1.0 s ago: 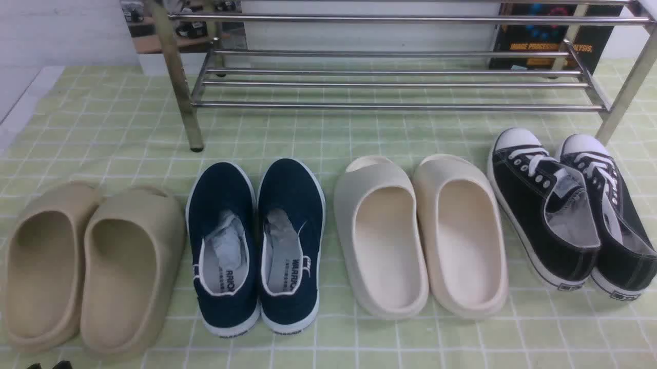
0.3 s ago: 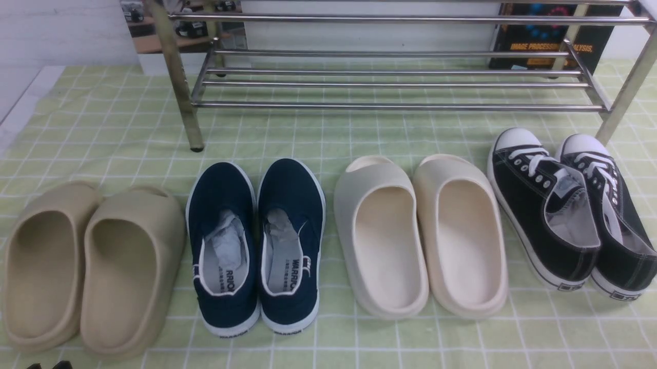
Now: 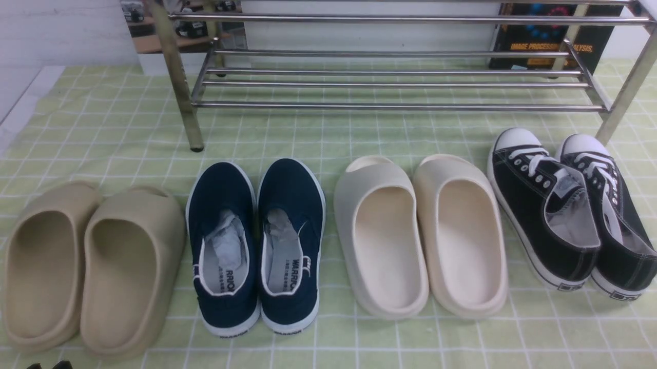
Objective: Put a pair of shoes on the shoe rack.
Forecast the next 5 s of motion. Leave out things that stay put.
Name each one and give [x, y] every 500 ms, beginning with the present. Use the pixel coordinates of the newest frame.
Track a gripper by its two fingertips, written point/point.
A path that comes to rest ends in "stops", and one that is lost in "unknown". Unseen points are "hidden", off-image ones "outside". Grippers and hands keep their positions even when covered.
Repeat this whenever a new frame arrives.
black lace-up sneaker: [544, 208] [544, 208] [544, 208] [544, 208] [544, 208] [545, 208] [539, 159] [498, 98] [485, 77] stops
robot's right gripper: outside outside outside outside [646, 178]/[652, 178] [524, 243]/[555, 236] [530, 206]/[533, 205] [483, 128]/[486, 128] [467, 88]/[485, 86] [544, 100]/[593, 91] [583, 225]/[619, 222]

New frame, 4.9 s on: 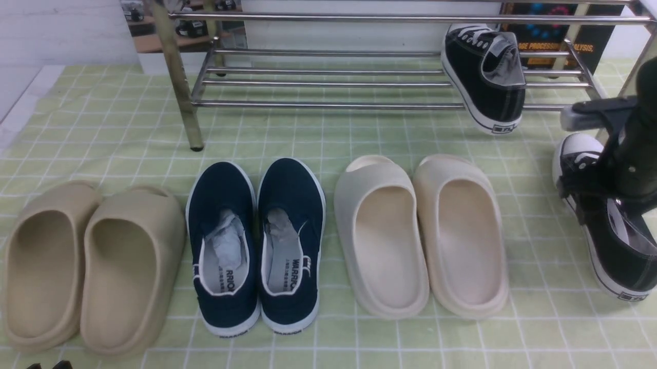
black lace-up sneaker: [609, 217] [608, 175] [572, 105] [551, 80] stops
robot's right gripper: [581, 219]/[627, 214] [608, 199]/[617, 199] [558, 103]/[566, 102] [531, 79]/[546, 77] [555, 10]/[589, 7] outside outside outside outside stops

